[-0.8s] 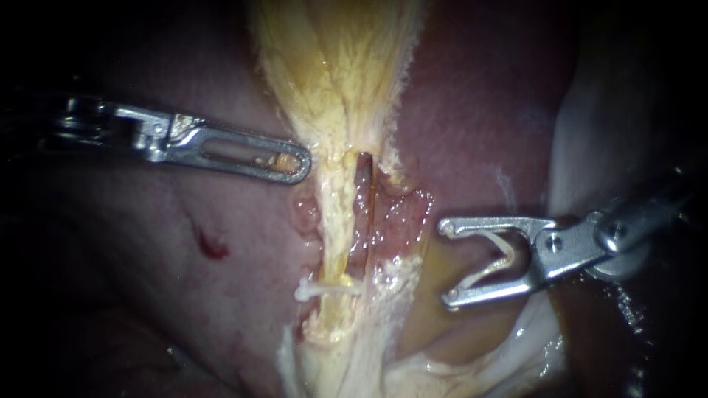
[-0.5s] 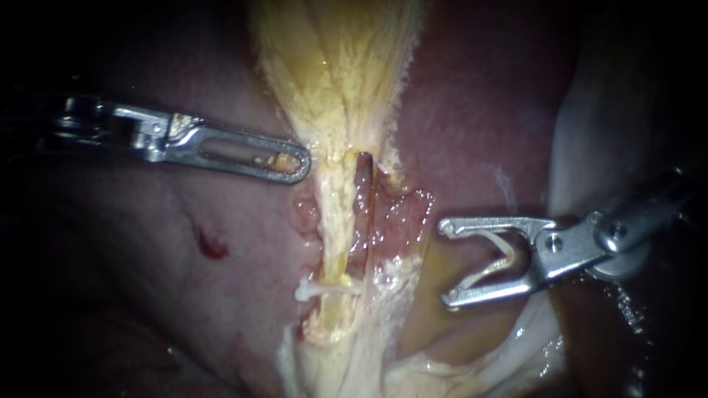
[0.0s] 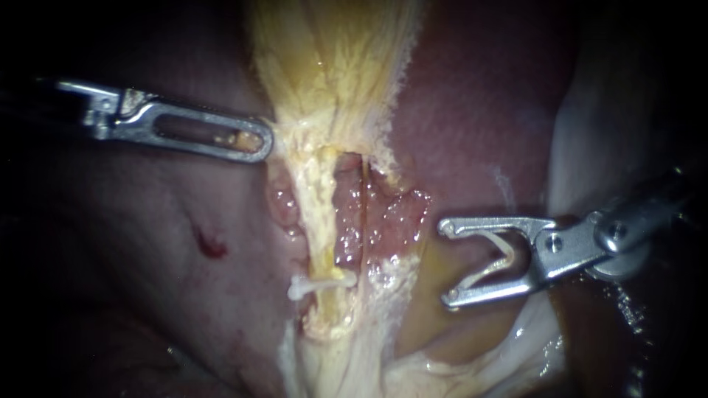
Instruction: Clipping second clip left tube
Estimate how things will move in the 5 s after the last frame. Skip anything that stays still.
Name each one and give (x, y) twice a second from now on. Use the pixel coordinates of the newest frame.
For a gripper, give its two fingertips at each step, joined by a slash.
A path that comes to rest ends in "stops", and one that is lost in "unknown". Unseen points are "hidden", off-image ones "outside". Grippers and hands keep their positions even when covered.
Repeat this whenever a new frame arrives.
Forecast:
white surgical clip: (489, 258) (483, 255) (420, 262) (375, 266) (374, 259) (358, 269) (332, 280) (306, 292) (303, 318) (303, 324) (296, 321)
white surgical clip: (321, 284) (316, 280) (317, 280) (317, 281) (319, 280) (317, 281) (307, 285) (297, 290) (292, 312) (294, 320) (297, 317)
yellowish cystic duct: (321, 235) (314, 231) (315, 232) (315, 232) (317, 232) (316, 232) (308, 237) (300, 242) (297, 257) stops
left gripper: (272, 143)/(271, 139) (259, 133)/(258, 129) (261, 135)/(260, 131) (262, 136)/(261, 133) (263, 137)/(262, 134) (264, 138)/(263, 135) (265, 139)/(264, 135) (266, 139)/(265, 136) (265, 144)/(264, 140) stops
right gripper: (440, 227)/(444, 300) (435, 224)/(438, 298) (379, 233)/(379, 303) (336, 240)/(334, 304) (338, 233)/(337, 294) (324, 243)/(320, 307) (291, 256)/(294, 318) (259, 269)/(267, 328) (252, 296)/(267, 360) (253, 309)/(266, 360) (252, 317)/(257, 336)

